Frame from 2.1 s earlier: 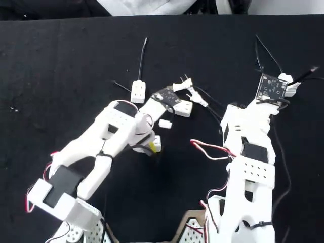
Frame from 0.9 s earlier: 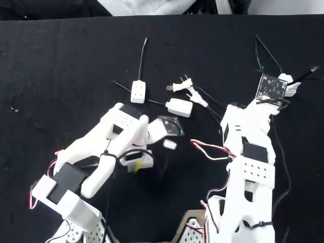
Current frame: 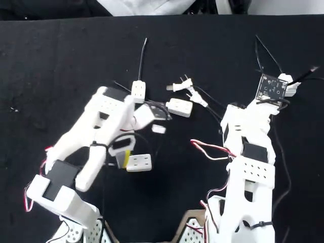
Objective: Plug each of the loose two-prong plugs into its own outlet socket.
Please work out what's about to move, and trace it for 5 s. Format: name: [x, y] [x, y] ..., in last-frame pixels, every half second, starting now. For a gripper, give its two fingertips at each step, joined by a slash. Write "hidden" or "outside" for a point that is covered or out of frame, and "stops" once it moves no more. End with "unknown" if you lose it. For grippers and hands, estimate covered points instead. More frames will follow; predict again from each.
left gripper: [125, 169]/[124, 153] [116, 171]/[114, 157] [114, 164]/[106, 156] [110, 164]/[102, 158] [106, 165]/[99, 160] stops
right gripper: [251, 114]/[258, 116] [251, 114]/[258, 116] [247, 114]/[254, 116] [246, 114]/[253, 116] [241, 111]/[248, 112] [223, 108]/[231, 106] [204, 108]/[214, 101] [199, 106]/[210, 97] [198, 107]/[209, 97] [197, 108]/[207, 99] [198, 107]/[205, 101]

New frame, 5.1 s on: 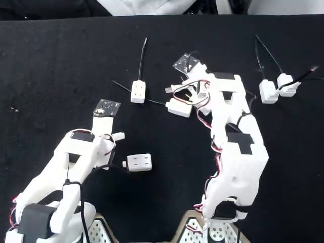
white two-prong plug with black cord: [197, 101] [198, 94] hidden hidden [193, 161] [192, 160] [192, 156] [192, 157] [194, 155] [193, 155] [191, 154]
right gripper: [198, 107]/[205, 101] [199, 101]/[205, 94] [200, 132]/[205, 125] [201, 163]/[205, 155] [197, 167]/[200, 159] [195, 165]/[198, 158] [195, 162]/[198, 154] [195, 163]/[198, 155] [196, 161]/[200, 153] [196, 161]/[199, 153] [194, 160]/[197, 152]

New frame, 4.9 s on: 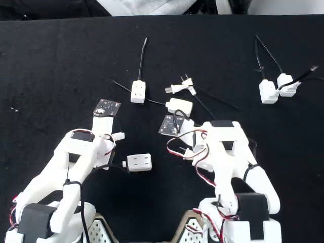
white two-prong plug with black cord: [192, 155] [185, 148] [177, 137] [166, 121] [156, 126] [155, 125] [152, 125] [152, 126] [151, 128] stops
left gripper: [105, 164]/[97, 161] [105, 164]/[97, 161] [108, 153]/[101, 150] [115, 130]/[109, 127] [135, 120]/[129, 118] [137, 116]/[132, 114] [138, 109]/[133, 108] [141, 116]/[137, 114] [142, 120]/[138, 118] [141, 123]/[137, 121] [137, 122]/[132, 120]
right gripper: [195, 161]/[198, 153] [188, 154]/[192, 147] [178, 143]/[183, 137] [166, 128]/[172, 122] [157, 132]/[163, 126] [156, 131]/[162, 125] [153, 132]/[159, 126] [153, 133]/[158, 127] [152, 135]/[157, 128] stops

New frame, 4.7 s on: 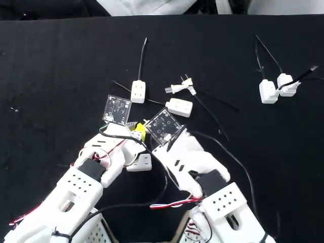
white two-prong plug with black cord: [150, 129] [149, 129] [149, 129] [150, 130] [151, 134] [151, 139] hidden [151, 164] [150, 159] [152, 152] [151, 154]
left gripper: [141, 124]/[136, 122] [134, 121]/[129, 119] [136, 115]/[132, 113] [142, 118]/[138, 116] [122, 119]/[117, 117] [92, 126]/[87, 126] [90, 159]/[84, 157] [90, 166]/[84, 164] [88, 165]/[82, 163] stops
right gripper: [151, 136]/[156, 129] [150, 136]/[156, 129] [150, 136]/[156, 129] [151, 136]/[156, 129] [151, 139]/[157, 132] [153, 148]/[157, 141] [155, 163]/[158, 155] [154, 168]/[156, 160] [154, 164]/[155, 156] [156, 157]/[156, 149] [155, 158]/[155, 150]

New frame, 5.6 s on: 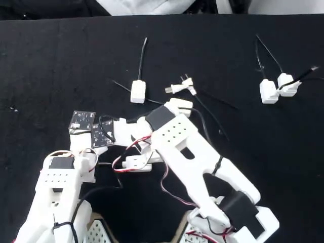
white two-prong plug with black cord: [149, 157] [149, 158] [149, 158] [150, 159] [150, 160] [150, 160] [150, 161] [148, 162] stops
right gripper: [153, 161]/[153, 153] [153, 162]/[153, 154] [154, 162]/[154, 154] [154, 163]/[154, 155] [154, 164]/[154, 156] [154, 164]/[154, 156] [154, 165]/[154, 157] [152, 166]/[152, 158] stops

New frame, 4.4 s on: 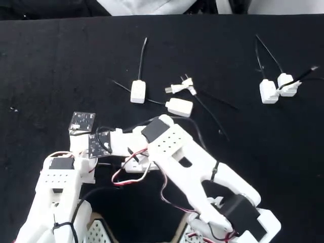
white outlet socket with black cord: [137, 165] [137, 165] [137, 165] [137, 165] [137, 165] [137, 165] [137, 165] [136, 165] [134, 167] [132, 169] [136, 168]
white two-prong plug with black cord: [147, 164] [148, 164] [148, 164] [149, 165] [150, 166] hidden hidden hidden [141, 169] [138, 170] hidden
left gripper: [87, 165]/[81, 164] [87, 165]/[81, 164] [87, 165]/[81, 164] [87, 165]/[81, 164] [87, 165]/[81, 164] [87, 165]/[81, 164] [75, 164]/[69, 166] [61, 166]/[56, 169] [53, 168]/[48, 172] stops
right gripper: [151, 168]/[151, 160] [152, 168]/[152, 160] [152, 168]/[152, 160] [152, 170]/[153, 159] [150, 165]/[152, 153] [144, 167]/[146, 159] [144, 167]/[146, 160] [142, 166]/[144, 160] [135, 165]/[137, 159] [133, 167]/[135, 160] [139, 165]/[140, 159]

